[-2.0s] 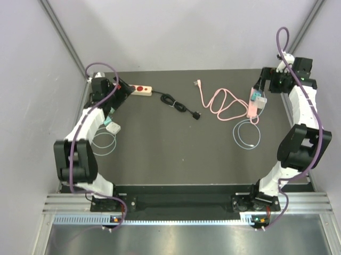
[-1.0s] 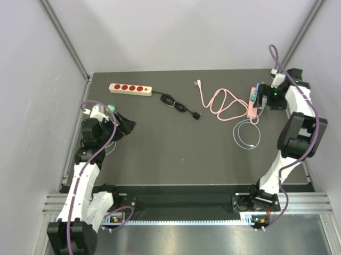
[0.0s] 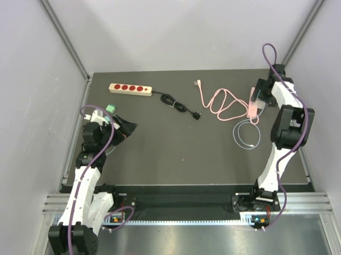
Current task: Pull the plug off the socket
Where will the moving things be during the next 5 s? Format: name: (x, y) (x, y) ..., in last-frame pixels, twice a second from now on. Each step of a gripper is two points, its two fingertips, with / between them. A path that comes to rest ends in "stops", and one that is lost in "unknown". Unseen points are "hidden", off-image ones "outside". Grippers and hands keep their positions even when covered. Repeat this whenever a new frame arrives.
pink power strip: (253, 103) (250, 103) (230, 107) (195, 118) (184, 119) (181, 120) (177, 120) (174, 121) (172, 128) stops
blue charger with cable: hidden (255, 87) (232, 91) (192, 101) (181, 103) (179, 102) (178, 102) (178, 105) (179, 112) stops
white charger plug: (261, 103) (258, 103) (240, 108) (205, 117) (194, 118) (192, 118) (189, 120) (187, 125) (183, 134) stops
teal adapter plug: (256, 96) (253, 96) (234, 101) (198, 111) (187, 112) (185, 112) (183, 113) (181, 117) (179, 125) stops
robot's left gripper: (126, 133)/(136, 124) (131, 131)/(140, 122) (158, 135)/(168, 129) (183, 136)/(195, 133) (182, 134)/(195, 128) (183, 132)/(193, 126) (186, 130)/(190, 128) (177, 139)/(182, 138) (174, 142)/(179, 142) stops
robot's right gripper: (255, 101)/(268, 105) (256, 102)/(265, 105) (239, 104)/(246, 107) (200, 118)/(206, 118) (191, 117)/(197, 117) (189, 116)/(196, 117) (186, 118)/(193, 118) (182, 122)/(191, 119) (184, 112)/(193, 108) (187, 122)/(194, 116) (180, 113)/(189, 113)

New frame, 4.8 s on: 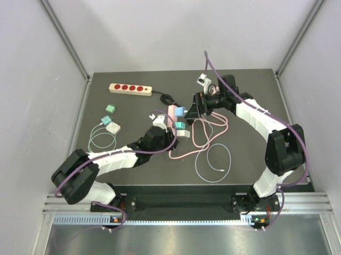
blue charger with cable: (180, 112) (181, 112) (181, 110) (180, 107) (180, 110) (182, 113) (183, 110) (184, 108) (185, 109) (188, 113) (189, 108)
robot's left gripper: (174, 141)/(178, 141) (174, 141)/(179, 141) (175, 141)/(179, 141) (173, 137)/(178, 137) (171, 138)/(176, 138) (169, 141)/(174, 142) (168, 138)/(174, 138) (169, 136)/(174, 136) (169, 136)/(175, 136) (168, 140)/(174, 140) (169, 136)/(176, 135)
robot's right gripper: (185, 117)/(192, 114) (176, 115)/(183, 117) (177, 114)/(179, 115) (178, 111)/(181, 111) (177, 112)/(180, 112) (182, 116)/(183, 117) (182, 113)/(185, 113) (183, 111)/(186, 111) (184, 111)/(187, 111) (188, 117)/(189, 117) (189, 112)/(191, 112)

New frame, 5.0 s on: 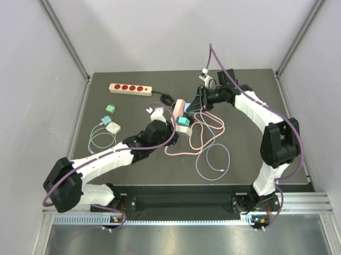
pink power strip: (175, 122) (174, 121) (173, 122) (169, 123) (153, 128) (149, 125) (150, 124) (149, 124) (150, 124) (154, 124) (158, 124)
blue charger with cable: (189, 108) (186, 107) (185, 107) (189, 109) (203, 104) (241, 59) (275, 23) (283, 20) (271, 53) (254, 89) (252, 98)
white charger plug: (184, 130) (183, 129) (182, 129) (179, 130) (165, 133) (160, 129) (159, 128) (159, 128) (160, 128) (163, 129) (167, 129)
teal adapter plug: (183, 121) (182, 120) (181, 120) (176, 122) (160, 124) (156, 120) (157, 119) (156, 119) (157, 119) (161, 120) (164, 120)
robot's left gripper: (169, 135)/(176, 135) (168, 135)/(175, 134) (167, 135)/(174, 134) (166, 136)/(174, 135) (146, 137)/(151, 135) (146, 131)/(151, 129) (146, 132)/(151, 130) (147, 131)/(151, 129) (147, 133)/(151, 131) (152, 131)/(156, 130) (154, 132)/(158, 131)
robot's right gripper: (189, 111)/(191, 112) (186, 110)/(188, 110) (184, 109)/(187, 109) (187, 111)/(189, 111) (203, 112)/(204, 112) (235, 59)/(239, 57) (280, 15)/(287, 13) outside (264, 65)/(269, 64) (251, 97)/(254, 97) (247, 98)/(259, 97)

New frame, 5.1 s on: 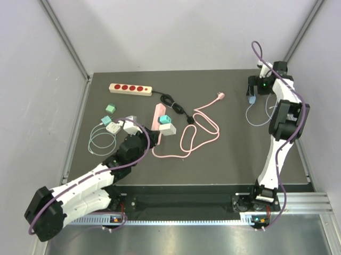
pink power strip: (158, 124) (164, 123) (170, 125) (169, 122) (171, 120) (172, 120) (172, 121) (172, 124) stops
white charger plug: (167, 129) (173, 130) (177, 133) (178, 128) (179, 125) (180, 125) (179, 126) (179, 127) (180, 130) stops
teal adapter plug: (165, 120) (171, 120) (177, 123) (176, 118) (177, 116) (178, 115) (177, 116) (176, 119) stops
robot's left gripper: (154, 132)/(158, 131) (159, 131)/(163, 131) (164, 133)/(169, 133) (164, 129)/(168, 128) (166, 128)/(169, 127) (168, 128)/(171, 127) (168, 128)/(171, 127) (168, 132)/(177, 130) (167, 138)/(177, 136) (175, 140)/(178, 139) (172, 139)/(175, 137)
robot's right gripper: (247, 96)/(262, 94) (243, 89)/(256, 85) (204, 109)/(208, 100) (193, 140)/(195, 125) (183, 136)/(185, 118) (178, 133)/(180, 123) (178, 128)/(179, 123) (179, 130)/(179, 126) (180, 133)/(180, 128) (181, 133)/(181, 128) (181, 131)/(182, 126)

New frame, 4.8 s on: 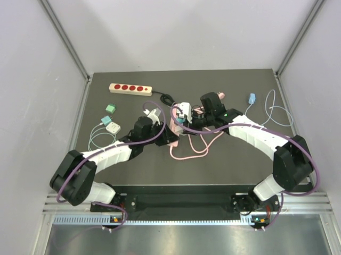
pink power strip: (174, 125) (166, 129) (163, 127) (162, 125) (162, 124) (163, 124) (168, 125) (171, 126) stops
white charger plug: (182, 129) (182, 128) (203, 114) (229, 105) (242, 105) (246, 106) (245, 106) hidden (245, 106) stops
teal adapter plug: (181, 119) (171, 123) (168, 121) (167, 120) (167, 119) (168, 118) (173, 120) (176, 122) stops
robot's left gripper: (175, 139)/(179, 138) (167, 141)/(171, 140) (165, 138)/(168, 137) (164, 139)/(167, 137) (164, 138)/(168, 136) (165, 137)/(168, 136) (168, 138)/(171, 137) (172, 140)/(175, 139) stops
robot's right gripper: (182, 132)/(182, 127) (183, 130)/(184, 125) (205, 109)/(208, 107) (227, 105)/(231, 105) (241, 104)/(245, 104) (244, 101)/(253, 103) (235, 93)/(246, 87) (194, 133)/(190, 116) (177, 130)/(175, 116) (175, 125)/(174, 120) (174, 124)/(174, 120)

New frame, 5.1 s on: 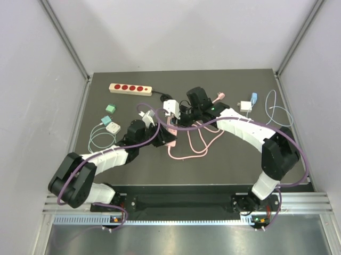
pink power strip: (172, 126) (174, 122) (169, 128) (170, 133) (172, 135) (174, 135) (176, 135) stops
teal adapter plug: (175, 121) (178, 115) (180, 121) (205, 110) (230, 115) (243, 117) (251, 119) stops
robot's left gripper: (174, 138)/(177, 137) (175, 135)/(178, 135) (170, 142)/(174, 140) (170, 146)/(173, 145) (173, 148)/(176, 147) (174, 148)/(177, 146) (177, 148)/(179, 146) (178, 146)/(183, 143) (164, 144)/(176, 140) (139, 125)/(155, 122) (103, 124)/(123, 118)
robot's right gripper: (174, 125)/(174, 120) (178, 120)/(178, 116) (179, 128)/(179, 123) (204, 112)/(205, 109) (230, 116)/(233, 115) (244, 117)/(249, 116) (245, 116)/(259, 114) (239, 109)/(253, 104) (227, 109)/(240, 101) (231, 108)/(245, 97) (251, 101)/(273, 97)

